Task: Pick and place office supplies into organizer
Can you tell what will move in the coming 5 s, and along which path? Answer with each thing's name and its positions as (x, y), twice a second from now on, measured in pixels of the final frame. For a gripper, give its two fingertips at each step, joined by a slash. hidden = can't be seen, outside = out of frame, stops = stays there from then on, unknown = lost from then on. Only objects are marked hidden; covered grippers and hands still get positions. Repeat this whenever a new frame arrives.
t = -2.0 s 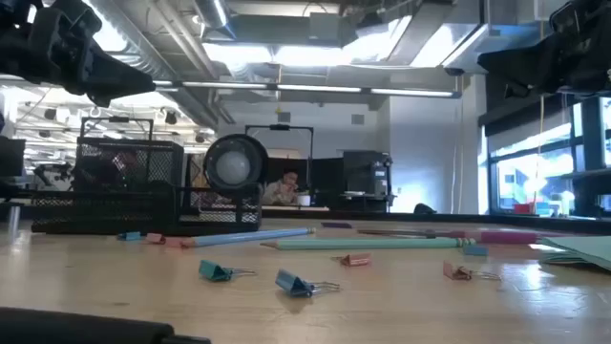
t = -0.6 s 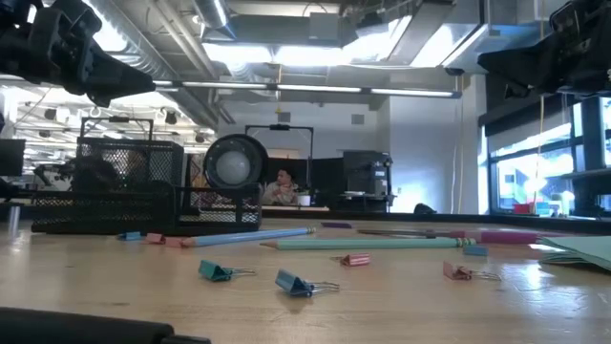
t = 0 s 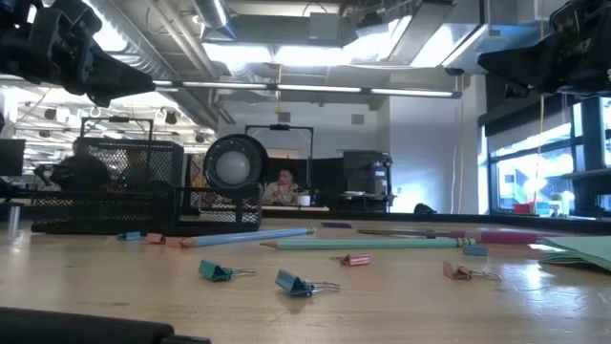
robot's left gripper: (155, 89)/(152, 84) (155, 89)/(152, 84) (155, 89)/(152, 84) (155, 89)/(152, 84) (155, 89)/(152, 85) (155, 89)/(152, 86) (155, 89)/(152, 84) (162, 63)/(152, 53) (187, 54)/(178, 47) (141, 75)/(137, 68) (55, 92)/(55, 88)

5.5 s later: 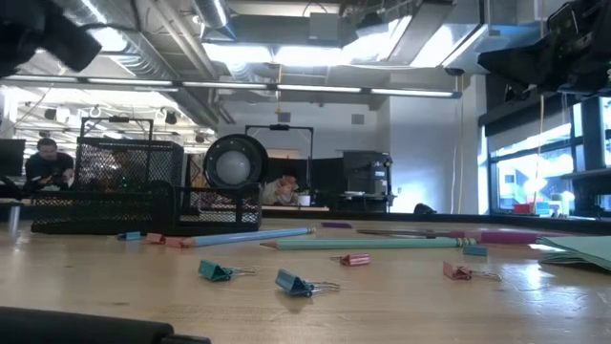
black pen: hidden hidden hidden hidden hidden hidden (128, 88) (144, 86) (147, 116) (141, 148) (139, 155)
robot's left gripper: outside outside outside outside outside outside (137, 81)/(137, 79) (174, 44)/(174, 42) (175, 90)/(176, 89) (162, 133)/(163, 133) (160, 137)/(160, 137)

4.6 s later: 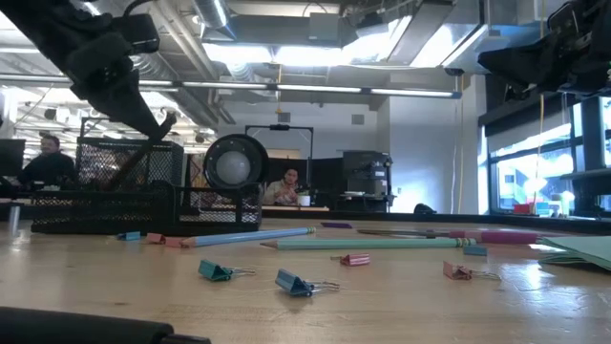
black pen: (139, 154) (139, 155) (132, 182) (132, 182) hidden hidden hidden hidden (132, 182) stops
black pen: (67, 329) (67, 329) (67, 329) (67, 329) (67, 329) (67, 329) (67, 329) (67, 328) (69, 326) (69, 321) (75, 304)
robot's left gripper: (160, 137)/(161, 136) (160, 138)/(160, 137) (171, 121)/(171, 120) (219, 24)/(209, 11) (232, 16)/outside (199, 93)/(131, 44) (124, 231)/outside outside outside outside (63, 334)/outside

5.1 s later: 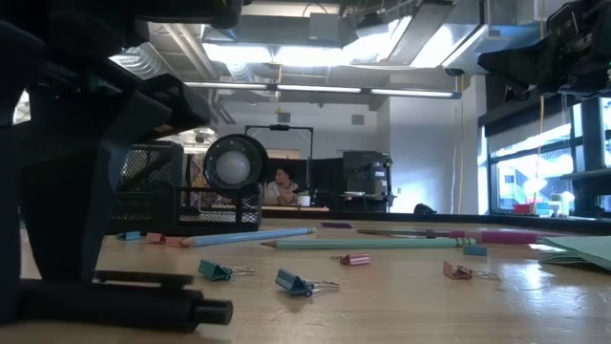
black pen: (76, 301) (81, 295) (86, 290) hidden hidden hidden hidden (139, 161) (138, 165) (135, 172) (135, 173)
robot's left gripper: (73, 328)/outside outside (68, 301)/(57, 305) (142, 96)/(138, 95) outside (176, 4)/(176, 3) (168, 78)/(168, 77) (162, 137)/(162, 136) (157, 150)/(157, 149) (157, 150)/(157, 148) (180, 94)/(178, 91)

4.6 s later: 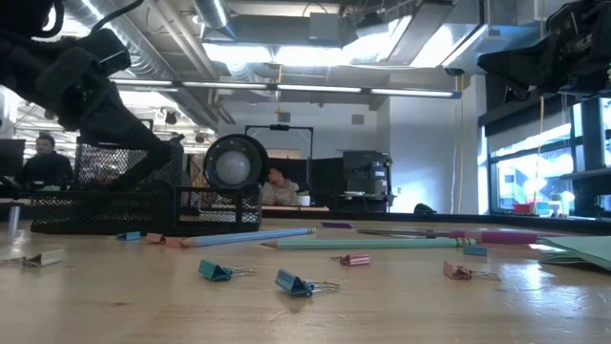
robot's left gripper: (159, 145)/(159, 143) (185, 80)/(183, 77) (193, 42)/(189, 33) (194, 42)/(189, 34) (193, 44)/(188, 37) stops
robot's right gripper: (486, 55)/(485, 56) (486, 55)/(485, 56) (486, 52)/(486, 53) (489, 41)/(488, 41) (486, 40)/(486, 41) (449, 53)/(448, 54) (436, 73)/(436, 74) (472, 141)/(472, 154) (512, 195)/(506, 203) (509, 216)/(500, 215) (520, 254)/(509, 248)

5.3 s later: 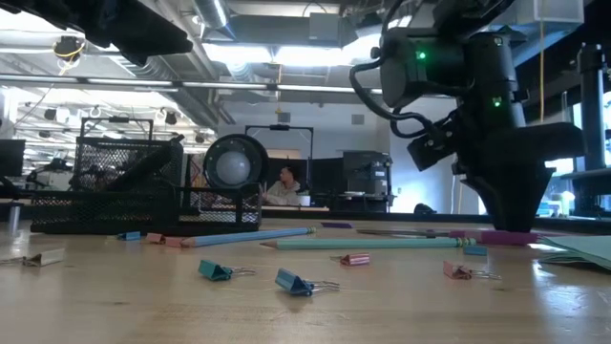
pink-handled scissors: (470, 236) (468, 235) (467, 235) (443, 200) (408, 154) (369, 113) (361, 104) stops
robot's left gripper: (192, 48)/(187, 41) (192, 48)/(187, 41) (192, 48)/(187, 41) (192, 47)/(187, 41) (215, 41)/(210, 47) (272, 47)/(269, 65) (307, 70)/(303, 90) (313, 86)/(309, 105) (314, 94)/(311, 106) (312, 100)/(311, 103) (310, 107)/(309, 108)
robot's right gripper: (518, 255)/(506, 250) (507, 252)/(501, 250) (506, 252)/(500, 250) (490, 219)/(485, 218) (413, 138)/(413, 141) (383, 111)/(386, 116) (383, 109)/(386, 114) (382, 108)/(386, 113) stops

